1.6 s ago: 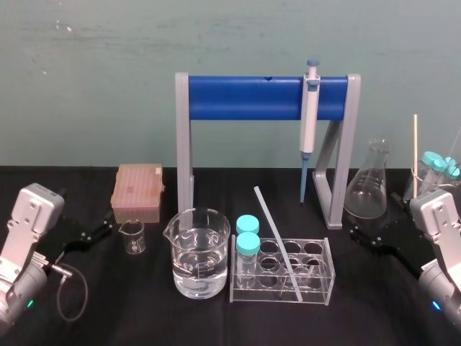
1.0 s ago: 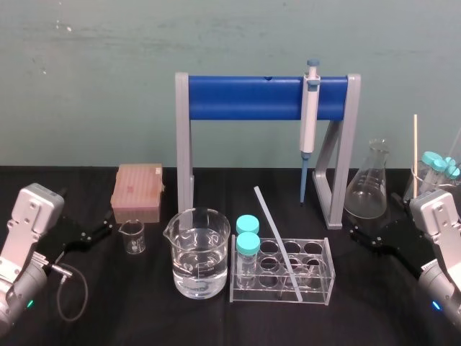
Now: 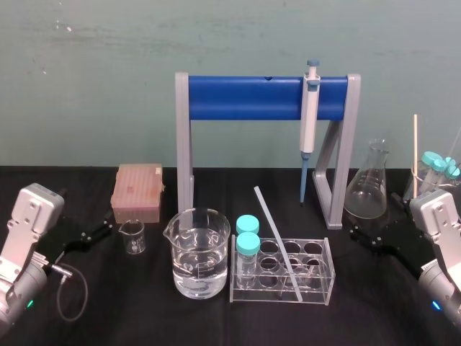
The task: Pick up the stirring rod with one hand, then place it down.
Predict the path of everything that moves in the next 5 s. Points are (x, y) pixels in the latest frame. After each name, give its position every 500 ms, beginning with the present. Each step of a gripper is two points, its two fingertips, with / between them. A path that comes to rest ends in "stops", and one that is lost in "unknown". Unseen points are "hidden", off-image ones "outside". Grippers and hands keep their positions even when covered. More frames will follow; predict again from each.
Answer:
white stirring rod: (279, 244) (279, 244) (279, 244) (279, 244) (279, 244) (279, 244) (279, 244) (279, 244) (279, 244) (282, 234) (285, 222)
robot's right gripper: (350, 216)/(389, 196) (350, 216)/(389, 196) (351, 189)/(390, 169) (289, 183)/(319, 160) (251, 199)/(278, 175) (239, 209)/(266, 187) (235, 214)/(262, 192) (236, 212)/(261, 192) (243, 207)/(255, 197) (250, 203)/(253, 201) (251, 183)/(254, 180)

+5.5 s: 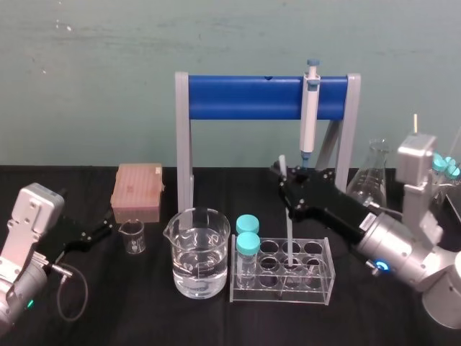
white stirring rod: (287, 210) (307, 164) (321, 139) (322, 142) (321, 144) (321, 145) (321, 147) (321, 148) (321, 149) (316, 170) (309, 196)
robot's right gripper: (270, 167)/(273, 165) (302, 98)/(305, 96) (311, 89)/(314, 86) (311, 92)/(314, 89) (311, 93)/(314, 91) (311, 95)/(314, 93) (310, 97)/(313, 95) (309, 97)/(312, 94) (311, 99)/(314, 96) (307, 115)/(309, 112) (294, 158)/(297, 155)

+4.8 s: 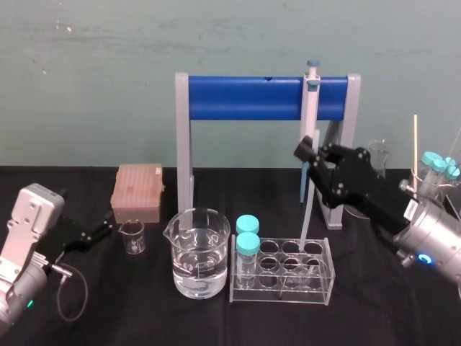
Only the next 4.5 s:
white stirring rod: (311, 190) (305, 205) (294, 218) (292, 231) (292, 237) (287, 239) (283, 242) stops
robot's right gripper: (298, 145)/(300, 142) (291, 163)/(294, 160) (278, 177)/(281, 174) (276, 191)/(279, 189) (276, 197)/(278, 195) (272, 198)/(279, 192) (264, 203)/(283, 185) (279, 185)/(307, 163) (369, 189)/(410, 184) (367, 203)/(406, 200)

